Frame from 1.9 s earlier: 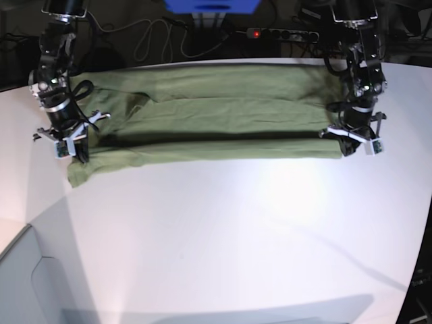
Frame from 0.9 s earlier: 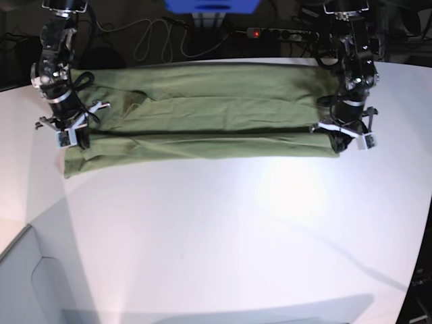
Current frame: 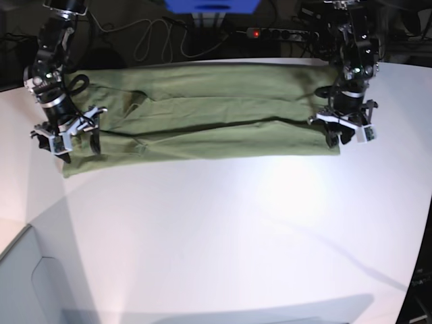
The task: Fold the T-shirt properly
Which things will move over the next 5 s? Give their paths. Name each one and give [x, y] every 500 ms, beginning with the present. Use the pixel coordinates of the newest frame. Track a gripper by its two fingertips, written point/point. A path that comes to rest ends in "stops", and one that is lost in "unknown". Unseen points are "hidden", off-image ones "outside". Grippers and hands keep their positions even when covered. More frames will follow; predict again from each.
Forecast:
robot's left gripper: [355, 143]/[344, 146] [355, 145]/[344, 149] [363, 142]/[352, 146] [363, 142]/[352, 146] [363, 139]/[352, 142] [368, 131]/[357, 134] [376, 127]/[365, 131] [374, 131]/[360, 138] [355, 124]/[338, 132] [355, 112]/[338, 119] [355, 111]/[338, 118]
robot's right gripper: [91, 157]/[66, 163] [101, 153]/[80, 158] [89, 150]/[88, 150] [99, 128]/[99, 128] [94, 134]/[68, 146] [120, 159]/[119, 159] [123, 135]/[122, 136] [115, 136]/[114, 137] [105, 145]/[104, 146] stops

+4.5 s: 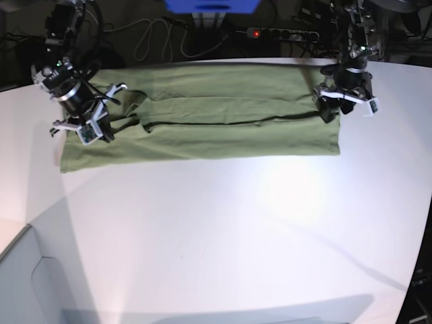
green T-shirt: [200, 113] [200, 113] [200, 113] [200, 113] [200, 113] [198, 114] [195, 116] [183, 117] [165, 116] [161, 116] [159, 116]
robot's left gripper: [355, 112]/[338, 119] [355, 111]/[338, 118] [354, 109]/[340, 116] [346, 111]/[344, 112] [346, 112]/[344, 113] [346, 112]/[345, 113] [352, 138]/[349, 139] [289, 140]/[287, 141] [214, 138]/[211, 137] [193, 137]/[190, 136] [182, 133]/[179, 132]
robot's right gripper: [106, 143]/[104, 144] [106, 144]/[105, 144] [98, 144]/[97, 145] [87, 148]/[86, 148] [93, 131]/[92, 132] [90, 123]/[89, 123] [93, 133]/[92, 133] [83, 134]/[82, 134] stops

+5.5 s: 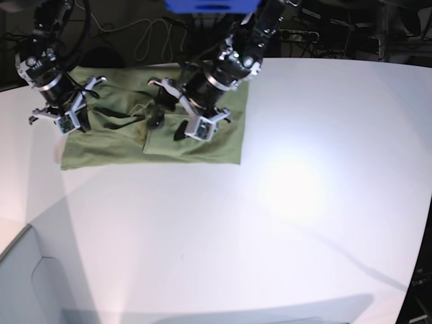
robot's left gripper: [189, 141]/[167, 132] [223, 121]/[202, 113] [202, 118]/[183, 111] [181, 110]/[162, 98] [178, 127]/[159, 112] [170, 171]/[150, 161] [167, 165]/[148, 153] [160, 150]/[142, 137] [151, 149]/[150, 148] [145, 169]/[144, 169] [149, 172]/[140, 166]

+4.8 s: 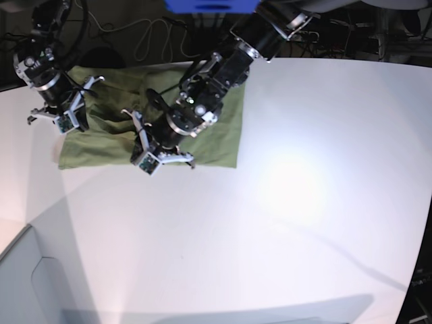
green T-shirt: [153, 116] [153, 116] [153, 116] [153, 116] [153, 116] [153, 116] [154, 116] [152, 118] [150, 120] [163, 119] [177, 117]
robot's left gripper: [145, 170]/[144, 169] [152, 177]/[135, 164] [230, 177]/[211, 171] [235, 164]/[217, 159] [235, 156]/[216, 151] [234, 149]/[216, 144] [234, 150]/[216, 145] [242, 163]/[222, 157] [243, 147]/[225, 141] stops
robot's right gripper: [81, 133]/[80, 133] [80, 134]/[79, 134] [69, 134]/[43, 142] [76, 126]/[51, 132] [85, 128]/[61, 133] [86, 129]/[62, 133] [92, 132]/[89, 133] [75, 137]/[74, 137] [79, 153]/[77, 154] [153, 148]/[151, 150] [189, 141]/[188, 143]

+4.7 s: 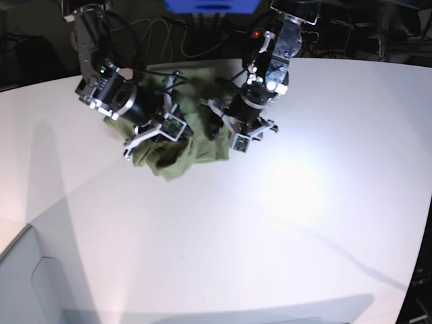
green T-shirt: [173, 117] [181, 117] [182, 115] stops
robot's left gripper: [243, 147]/[225, 142] [243, 147]/[225, 141] [243, 141]/[225, 136] [265, 138]/[246, 133] [308, 136]/[288, 134] [310, 139]/[290, 138] [313, 157]/[293, 156] [332, 164]/[312, 164] [359, 164]/[339, 167] [350, 166]/[331, 169] [276, 162]/[250, 161]
robot's right gripper: [184, 141]/[182, 143] [202, 133]/[200, 136] [185, 135]/[164, 162] [163, 153]/[140, 175] [161, 153]/[150, 164] [159, 143]/[158, 144] [188, 93]/[187, 94] [197, 71]/[196, 72] [203, 64]/[197, 77] [185, 75]/[170, 104] [146, 123]/[121, 145]

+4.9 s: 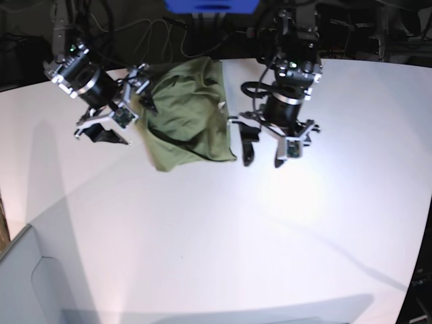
green T-shirt: [184, 113] [185, 113] [185, 113] [185, 113] [192, 113] stops
robot's left gripper: [291, 165]/[264, 165] [254, 144]/[230, 142] [247, 151]/[225, 148] [237, 149]/[232, 149] [255, 151]/[254, 151] [254, 143]/[253, 143] stops
robot's right gripper: [151, 120]/[126, 143] [145, 136]/[120, 158] [145, 137]/[120, 158] [145, 137]/[120, 158] [145, 137]/[120, 159] [171, 133]/[146, 156] [179, 120]/[158, 142] [170, 130]/[165, 135] [173, 136]/[173, 137] [172, 137]/[162, 146] [174, 126]/[160, 140]

